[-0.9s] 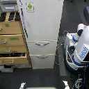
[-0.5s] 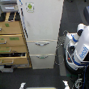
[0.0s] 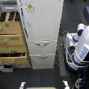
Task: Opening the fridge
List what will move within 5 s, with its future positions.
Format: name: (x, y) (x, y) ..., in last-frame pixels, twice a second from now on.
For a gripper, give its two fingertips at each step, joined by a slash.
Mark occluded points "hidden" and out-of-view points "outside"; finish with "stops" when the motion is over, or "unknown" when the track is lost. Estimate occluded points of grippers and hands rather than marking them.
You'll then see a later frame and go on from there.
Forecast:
robot's right gripper: (27, 84)/outside (28, 76)/(33, 83) (31, 63)/(35, 68) (29, 55)/(34, 58) (24, 46)/(29, 48) (18, 36)/(24, 37) (19, 33)/(25, 33) (21, 29)/(27, 29) (20, 26)/(25, 27) (24, 28)/(28, 28) (24, 28)/(26, 28)

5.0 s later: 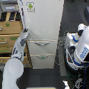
white fridge door with stickers: (42, 19) (41, 21) (39, 22) (39, 24) (40, 27) (42, 29) (45, 30) (47, 31) (50, 34) (58, 36) (73, 34)
robot's right gripper: (24, 28)/(26, 28) (25, 29)/(26, 30) (24, 33)/(26, 33) (21, 41)/(22, 41) (14, 43)/(15, 44) (12, 53)/(14, 56) (28, 46)/(32, 49) (36, 43)/(41, 46) (42, 38)/(47, 42) (44, 36)/(49, 41) (62, 59)/(61, 74)

